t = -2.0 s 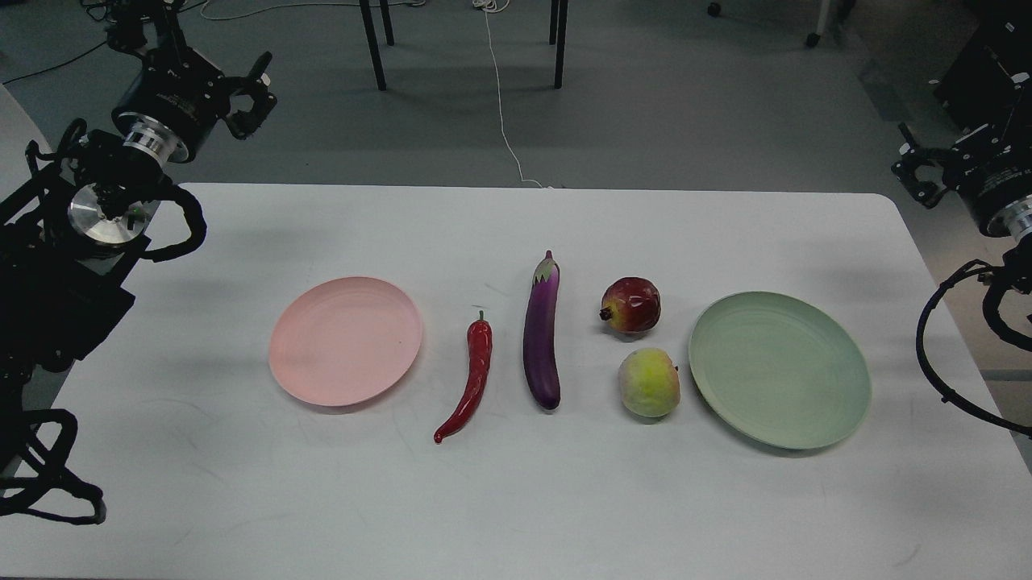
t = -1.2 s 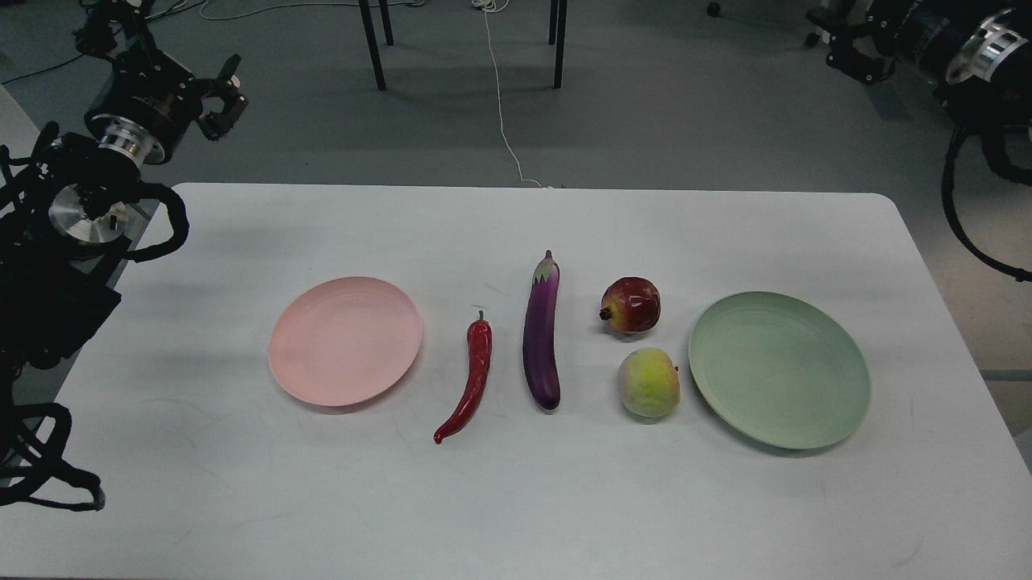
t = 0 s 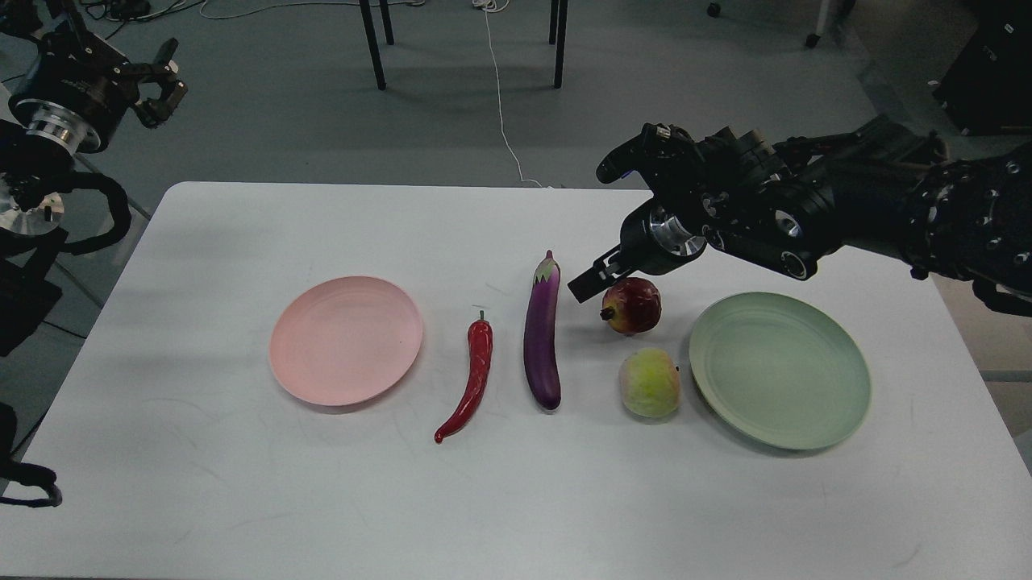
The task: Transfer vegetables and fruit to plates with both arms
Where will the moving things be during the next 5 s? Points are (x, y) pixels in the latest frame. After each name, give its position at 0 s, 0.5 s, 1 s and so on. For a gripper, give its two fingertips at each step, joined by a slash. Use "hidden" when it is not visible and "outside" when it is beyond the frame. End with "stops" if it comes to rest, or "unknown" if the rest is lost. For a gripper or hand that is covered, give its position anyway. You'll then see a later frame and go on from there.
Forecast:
dark red pomegranate: (630, 306) (630, 306) (631, 305) (650, 298) (756, 287) (783, 327) (810, 361) (825, 371) (823, 376) stops
yellow-green peach: (650, 383) (650, 383) (650, 383) (650, 383) (650, 383) (650, 383) (650, 383) (650, 383) (651, 382) (657, 370) (732, 347)
robot's left gripper: outside/(171, 38) outside/(172, 44) outside/(170, 43) outside/(168, 42) outside/(155, 36) outside/(168, 35) outside/(164, 39) outside/(149, 36) outside/(147, 39) outside/(142, 37) outside/(135, 34)
robot's right gripper: (575, 291)/(623, 260) (588, 301)/(633, 268) (609, 312)/(649, 283) (625, 291)/(649, 274) (765, 300)/(794, 288) (792, 354)/(838, 337) (767, 327)/(818, 308) (655, 344)/(699, 318) (620, 379)/(655, 357) (639, 341)/(661, 329) (722, 332)/(762, 316)

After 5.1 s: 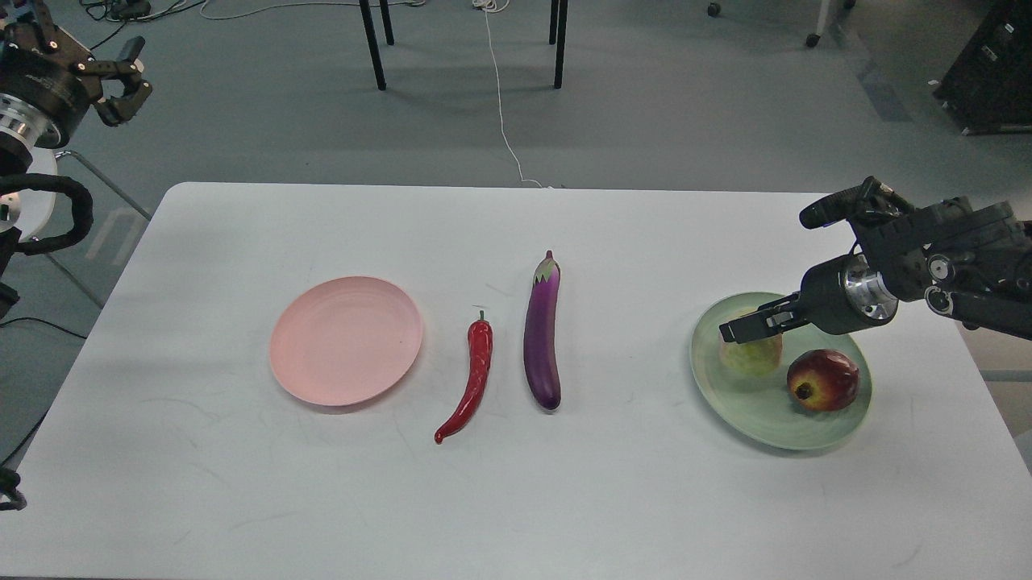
purple eggplant: (542, 332) (542, 332) (542, 332) (542, 332) (542, 332) (542, 332) (542, 332) (557, 326) (563, 312) (467, 316) (371, 320)
robot's left gripper: outside/(139, 36) outside/(212, 36) (455, 126)/(417, 154) (522, 280)/(474, 250) (555, 326)/(510, 290) (565, 342)/(527, 311) (555, 349)/(536, 332) (551, 348)/(545, 342) (572, 257)/(564, 250) (378, 318)/(369, 310) (354, 348)/(317, 320)
robot's right gripper: (721, 334)/(769, 315) (749, 237)/(802, 232) (825, 103)/(834, 164) (975, 123)/(932, 198) (999, 180)/(955, 250) (995, 172)/(950, 242) (990, 172)/(946, 242) (987, 159)/(944, 230) (995, 151)/(950, 223) (995, 133)/(947, 205) (992, 128)/(945, 201)

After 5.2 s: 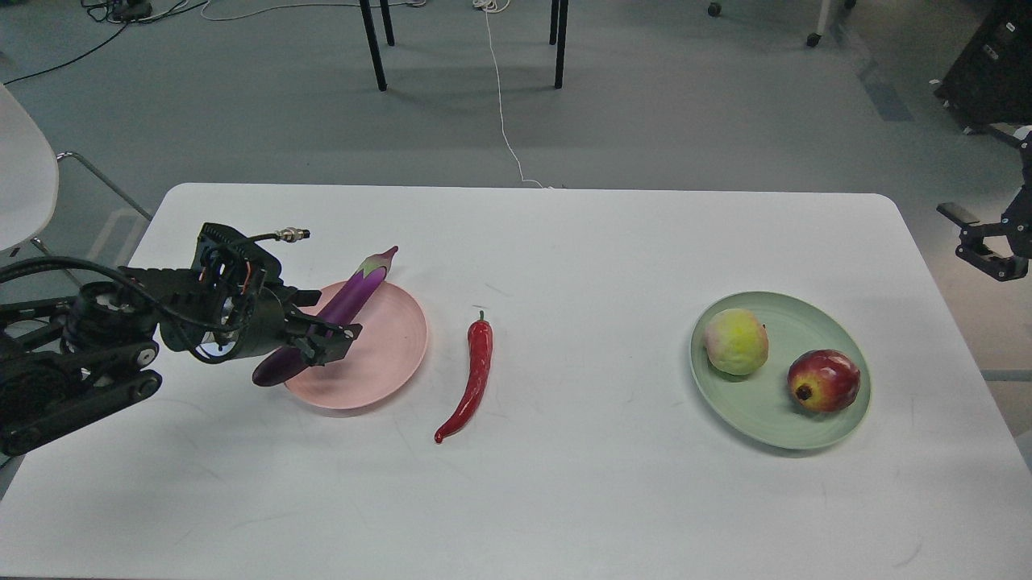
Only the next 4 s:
red chili pepper: (472, 379) (472, 379) (472, 379) (472, 378) (479, 373) (452, 354) (380, 341) (371, 352) (368, 356)
robot's left gripper: (355, 340)/(316, 311) (484, 339)/(449, 302) (507, 381)/(474, 342) (487, 389)/(460, 352) (494, 387)/(486, 376) (484, 345)/(480, 338) (399, 368)/(370, 330) (410, 361)/(370, 314) (419, 59)/(406, 123)
robot's right gripper: (992, 128)/(945, 201) outside/(1007, 185) outside/(1027, 213) outside/(1015, 210) outside/(1015, 209) outside/(1020, 201) outside/(1014, 200) outside/(1023, 197) outside/(979, 75)

